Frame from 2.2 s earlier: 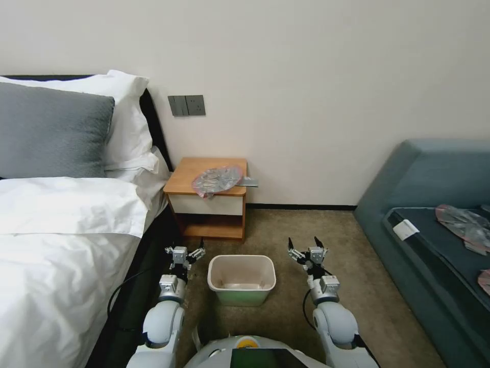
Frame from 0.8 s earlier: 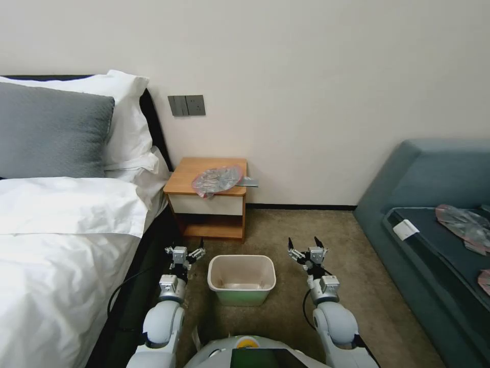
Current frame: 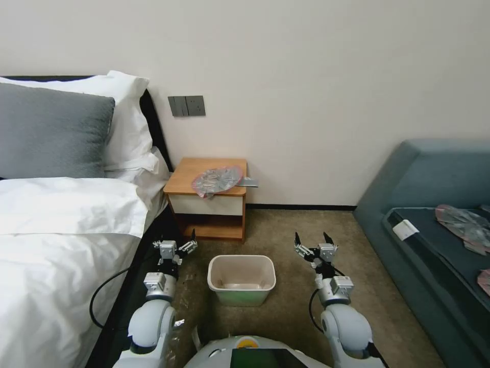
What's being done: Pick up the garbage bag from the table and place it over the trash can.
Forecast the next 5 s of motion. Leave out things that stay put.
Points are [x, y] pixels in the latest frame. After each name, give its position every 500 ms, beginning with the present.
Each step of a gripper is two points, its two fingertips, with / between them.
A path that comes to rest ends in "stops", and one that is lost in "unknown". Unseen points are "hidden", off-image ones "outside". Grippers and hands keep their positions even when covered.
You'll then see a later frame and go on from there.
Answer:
gray garbage bag with pink rim: [221, 181] [221, 181] [221, 181] [221, 181] [220, 181] [218, 180] [216, 180] [215, 180] [215, 180] [215, 190] [215, 213]
robot's left gripper: [166, 229]/[194, 229] [146, 214]/[180, 215] [148, 220]/[180, 219] [149, 220]/[181, 219] [145, 221]/[178, 220] [140, 223]/[174, 221] [139, 224]/[174, 223] stops
robot's right gripper: [324, 233]/[297, 233] [351, 225]/[317, 222] [340, 228]/[309, 225] [321, 213]/[303, 204] [295, 195]/[282, 184] [267, 188]/[262, 173] [251, 186]/[250, 169] [254, 192]/[251, 176] [251, 186]/[249, 176] [249, 181]/[249, 179] [252, 186]/[252, 186]

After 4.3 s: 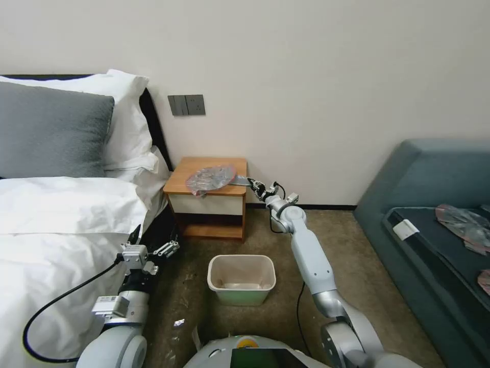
gray garbage bag with pink rim: [215, 180] [215, 204] [215, 228] [214, 251] [213, 261] [212, 271] [213, 276] [216, 274] stops
robot's left gripper: [141, 225]/[176, 225] [141, 225]/[176, 225] [144, 224]/[178, 224] [142, 221]/[177, 221] [142, 220]/[177, 220] [144, 220]/[178, 221] [143, 220]/[178, 220] [151, 227]/[185, 228] [188, 253]/[208, 256] [187, 267]/[207, 266] [194, 268]/[204, 268]
robot's right gripper: [249, 183]/[248, 178] [251, 180]/[251, 180] [246, 205]/[246, 205] [242, 240]/[242, 240] [242, 242]/[242, 242] [252, 257]/[252, 256] [268, 269]/[260, 262] [279, 268]/[263, 256] [277, 263]/[260, 251] stops

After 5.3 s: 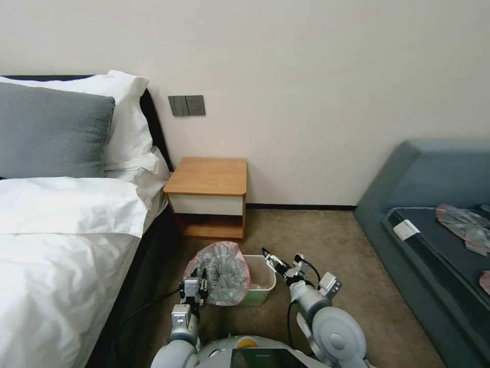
gray garbage bag with pink rim: [217, 273] [221, 273] [222, 272] [223, 271] [226, 271] [229, 271] [230, 271] [225, 261] [222, 256] stops
light green trash can: [241, 280] [241, 280] [240, 279] [239, 279] [240, 279] [241, 280] [240, 278] [235, 263] [234, 257] stops
robot's left gripper: [197, 269]/[205, 269] [201, 269]/[209, 268] [206, 268]/[214, 268] [203, 267]/[210, 267] [205, 267]/[212, 267] [207, 268]/[214, 268] [211, 268]/[213, 268] [206, 250]/[207, 250] [203, 241]/[205, 241] [205, 238]/[206, 238] [205, 237]/[207, 237]
robot's right gripper: [280, 261]/[263, 249] [279, 261]/[262, 249] [276, 261]/[259, 249] [270, 262]/[252, 251] [268, 263]/[250, 253] [271, 265]/[253, 254] [273, 261]/[255, 249] [268, 248]/[249, 240] [255, 247]/[235, 241] [245, 244]/[229, 241] [238, 242]/[233, 241]

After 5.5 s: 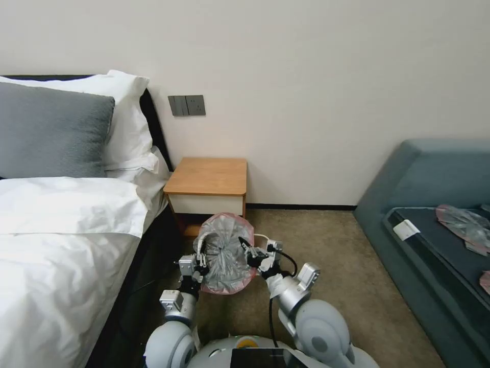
gray garbage bag with pink rim: [224, 254] [232, 250] [240, 248] [240, 248] [238, 246] [229, 242] [227, 239] [227, 238] stops
light green trash can: [234, 255] [236, 254] [239, 255] [243, 255] [240, 250] [232, 242] [229, 240] [228, 238] stops
robot's left gripper: [203, 242]/[204, 241] [202, 243]/[204, 243] [206, 242]/[208, 242] [210, 239]/[211, 239] [208, 235]/[209, 235] [200, 235]/[202, 235] [196, 236]/[197, 236] [195, 233]/[196, 233] [193, 231]/[195, 231] stops
robot's right gripper: [240, 238]/[240, 238] [262, 220]/[262, 220] [277, 221]/[277, 221] [277, 229]/[277, 228] [276, 233]/[276, 233] [278, 236]/[269, 232] [283, 239]/[267, 230] [271, 246]/[256, 235] [261, 246]/[247, 235] [273, 249]/[257, 238] [262, 247]/[248, 235]

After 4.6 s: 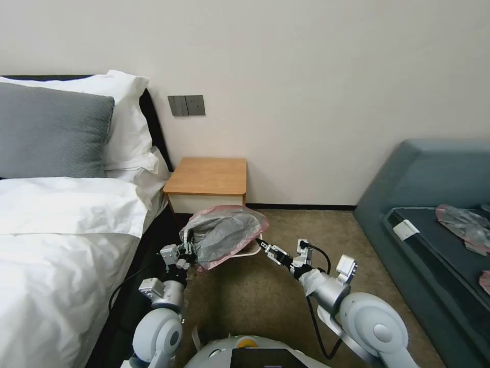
robot's right gripper: [273, 250]/[257, 239] [260, 245]/[248, 233] [258, 244]/[245, 231] [257, 245]/[243, 233] [256, 243]/[242, 231] [251, 240]/[240, 230] [246, 235]/[242, 231] [243, 237]/[243, 237] [243, 252]/[242, 252] [248, 253]/[248, 253] [257, 244]/[257, 244]

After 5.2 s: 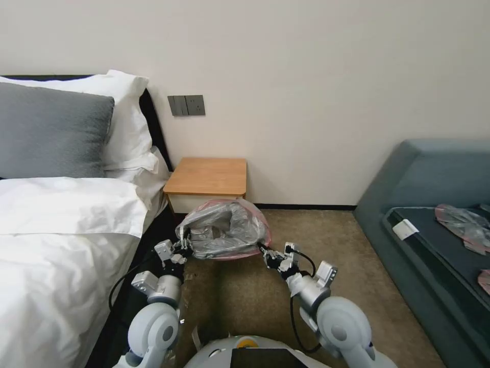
robot's left gripper: [188, 229]/[189, 229] [180, 228]/[182, 227] [184, 231]/[185, 230] [186, 231]/[188, 231] [186, 231]/[187, 230] [188, 231]/[189, 231] [189, 232]/[190, 231] [190, 233]/[191, 232] [191, 234]/[192, 233] [195, 233]/[196, 232] [197, 229]/[198, 229]
robot's right gripper: [259, 242]/[258, 242] [265, 251]/[252, 250] [277, 222]/[259, 221] [267, 213]/[257, 208] [261, 214]/[254, 205] [257, 213]/[252, 206] [255, 210]/[253, 208] [255, 208]/[255, 208] [260, 210]/[260, 209] [263, 213]/[262, 212] [265, 218]/[265, 218]

